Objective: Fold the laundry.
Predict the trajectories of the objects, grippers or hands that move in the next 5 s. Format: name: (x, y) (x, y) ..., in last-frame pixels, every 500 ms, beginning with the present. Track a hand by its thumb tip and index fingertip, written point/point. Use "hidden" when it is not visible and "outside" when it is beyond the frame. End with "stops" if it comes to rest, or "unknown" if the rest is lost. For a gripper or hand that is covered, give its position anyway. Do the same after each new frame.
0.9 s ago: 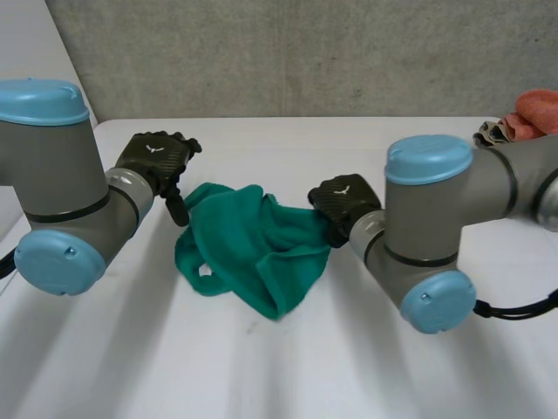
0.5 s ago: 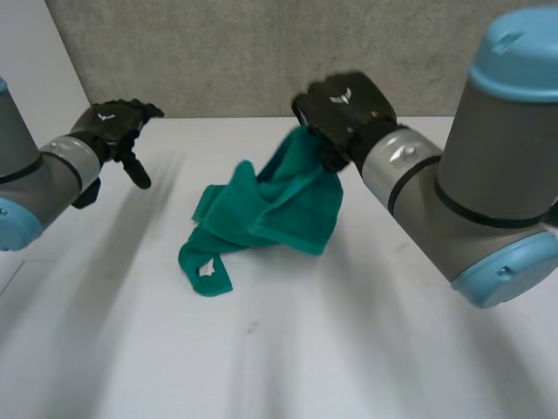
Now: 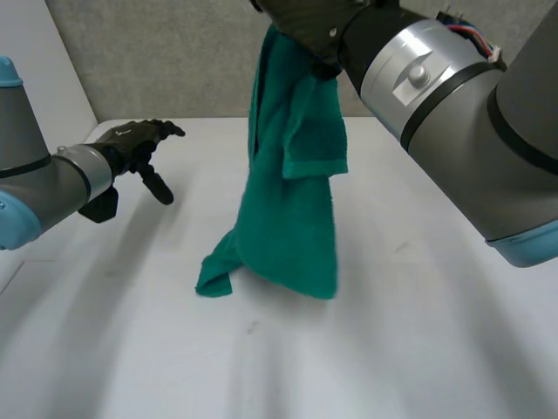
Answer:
green towel: (285, 175) (279, 179) (262, 189) (234, 78) (257, 225) (259, 224) (260, 224) (264, 223) (269, 223) (271, 223) (277, 219)
left robot hand: (169, 201)/(182, 134) (234, 244)/(248, 178) (164, 140)/(165, 118) (113, 48)/(114, 28) (156, 262)/(180, 196) (135, 273)/(161, 212) (115, 284)/(141, 227) (119, 298)/(148, 243) (130, 290)/(148, 258) (149, 283)/(164, 256) (119, 248)/(132, 231)
right robot hand: (317, 72)/(281, 33) (309, 92)/(270, 54) (366, 115)/(337, 80) (356, 89)/(335, 52) (364, 246)/(340, 190) (367, 256)/(351, 216) (369, 265)/(361, 243) (402, 244)/(386, 216) (410, 257)/(395, 230) (408, 260)/(393, 232) (432, 255)/(417, 232)

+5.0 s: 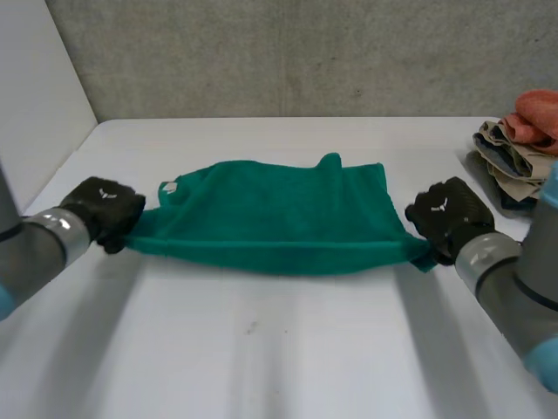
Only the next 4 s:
green towel: (277, 219) (265, 139) (221, 90) (191, 142) (163, 142) (149, 154) (188, 165) (288, 164) (266, 31)
left robot hand: (119, 248)/(132, 231) outside outside (112, 94)/(120, 77) outside outside outside (86, 139)/(93, 126) outside
right robot hand: (432, 255)/(417, 232) outside outside (372, 177)/(361, 100) (274, 243)/(285, 176) (316, 237)/(318, 192) (403, 158)/(395, 141) (469, 101)/(456, 77) outside

